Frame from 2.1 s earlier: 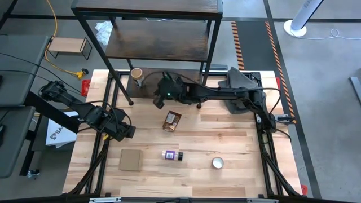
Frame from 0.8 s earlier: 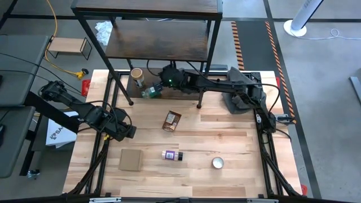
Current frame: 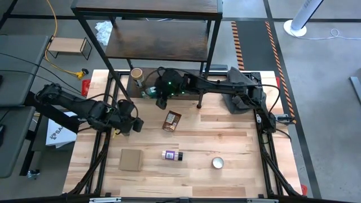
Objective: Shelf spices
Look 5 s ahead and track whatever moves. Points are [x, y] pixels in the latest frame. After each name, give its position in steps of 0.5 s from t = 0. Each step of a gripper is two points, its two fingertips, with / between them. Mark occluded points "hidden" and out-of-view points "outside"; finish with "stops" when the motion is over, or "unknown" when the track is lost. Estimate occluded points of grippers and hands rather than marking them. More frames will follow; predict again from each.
green spice bottle: [151, 92] [150, 92] [149, 92] [151, 95] [161, 110] [170, 125] [168, 129] [166, 133] [159, 116] [150, 85] [151, 80]
brown spice jar with white label: [171, 121] [171, 121] [171, 121] [172, 122] [173, 123] [175, 125] [172, 129] [170, 132] [168, 134] stops
robot's left gripper: [135, 118]/[143, 122] [135, 119]/[143, 122] [140, 119]/[148, 123] [146, 126]/[154, 131] [142, 131]/[150, 136] [143, 133]/[151, 138] [143, 135]/[151, 140] [143, 136]/[151, 141] [143, 135]/[151, 141] [143, 136]/[150, 142] [140, 142]/[147, 149]
robot's right gripper: [152, 96]/[154, 90] [148, 95]/[152, 86] [148, 88]/[154, 82] [153, 93]/[160, 88] [167, 115]/[169, 107] [169, 120]/[172, 111] [170, 122]/[175, 115] [171, 125]/[176, 119] [167, 118]/[171, 113] [148, 85]/[154, 81] [147, 84]/[153, 81]

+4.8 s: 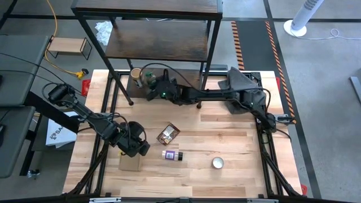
green spice bottle: [151, 81] [151, 80] [152, 81] [153, 81] [154, 77] [156, 84] [156, 95] [153, 97] [150, 94] [151, 89] [153, 89]
robot's left gripper: [141, 139]/[149, 145] [137, 143]/[144, 150] [137, 142]/[144, 149] [137, 144]/[144, 150] [137, 146]/[144, 152] [139, 146]/[145, 152] [141, 121]/[147, 125] [135, 101]/[138, 102] [142, 88]/[144, 91] [148, 88]/[150, 90] [146, 86]/[147, 86]
robot's right gripper: [149, 84]/[155, 81] [147, 82]/[156, 77] [148, 89]/[157, 84] [149, 87]/[159, 83] [151, 84]/[159, 81] [155, 89]/[161, 87] [160, 104]/[164, 99] [157, 107]/[161, 100] [153, 99]/[157, 93] [153, 100]/[157, 93] [154, 101]/[161, 90]

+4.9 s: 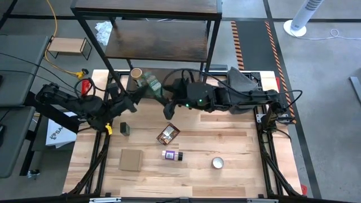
green spice bottle: [153, 83] [149, 122] [140, 139] [139, 141] [139, 141] hidden hidden [154, 107] [154, 90] [152, 85] [150, 85]
robot's left gripper: [147, 86]/[148, 87] [150, 92]/[150, 92] [153, 110]/[153, 110] [135, 128]/[139, 136] [138, 134]/[142, 145] [138, 135]/[140, 146] [144, 136]/[147, 142] [154, 97]/[160, 100] [153, 83]/[159, 85] [149, 79]/[158, 80] [149, 76]/[157, 78]
robot's right gripper: [154, 98]/[160, 89] [159, 100]/[166, 88] [167, 105]/[173, 93] [174, 108]/[180, 96] [177, 105]/[183, 94] [177, 105]/[183, 93] [179, 105]/[186, 93] [187, 97]/[195, 85] stops

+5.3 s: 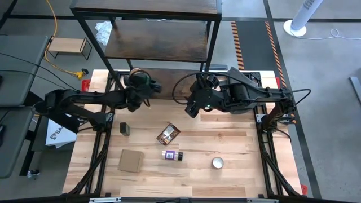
robot's left gripper: [144, 71]/[153, 74] [144, 66]/[153, 68] [144, 92]/[144, 93] [148, 96]/[148, 96] [148, 89]/[148, 89] [151, 84]/[151, 84] [154, 82]/[154, 82] [153, 76]/[153, 76] [157, 86]/[157, 86] [152, 86]/[152, 86] [149, 79]/[149, 79]

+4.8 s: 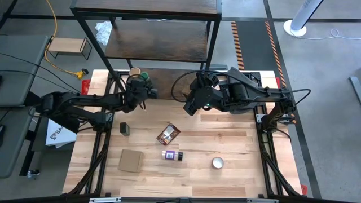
purple-label spice bottle with black cap: [172, 156] [172, 156] [172, 156] [172, 156] [172, 156] [172, 156] [173, 156] [174, 156] [175, 154] [176, 141] [158, 98]
robot's left gripper: [150, 83]/[150, 83] [157, 80]/[157, 80] [153, 110]/[153, 110] [151, 123]/[152, 125] [155, 122]/[155, 129] [163, 138]/[162, 148] [167, 153]/[164, 162] [169, 150]/[168, 159] [169, 149]/[168, 158] [174, 144]/[174, 150] [157, 99]/[162, 101]
robot's right gripper: [184, 94]/[193, 83] [184, 94]/[193, 83] [185, 97]/[193, 86] [185, 108]/[191, 97] [191, 118]/[196, 106] [201, 118]/[206, 106] [201, 119]/[206, 107] [199, 118]/[204, 106] [198, 117]/[203, 105] stops

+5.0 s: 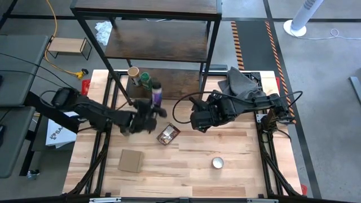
purple-label spice bottle with black cap: [157, 95] [160, 87] [162, 81] [161, 83] [160, 84] [160, 92] [160, 93] [159, 89] [163, 87] stops
robot's left gripper: [156, 97]/[161, 99] [162, 83]/[167, 84] [161, 84]/[166, 84] [158, 85]/[164, 86] [156, 87]/[163, 88] [159, 91]/[167, 94] [159, 91]/[166, 94] [156, 83]/[164, 85] [163, 85]/[170, 88] [162, 85]/[171, 90] [160, 76]/[170, 82]
robot's right gripper: [199, 114]/[206, 103] [195, 111]/[202, 100] [195, 111]/[202, 100] [189, 105]/[197, 97] [184, 106]/[191, 98] stops

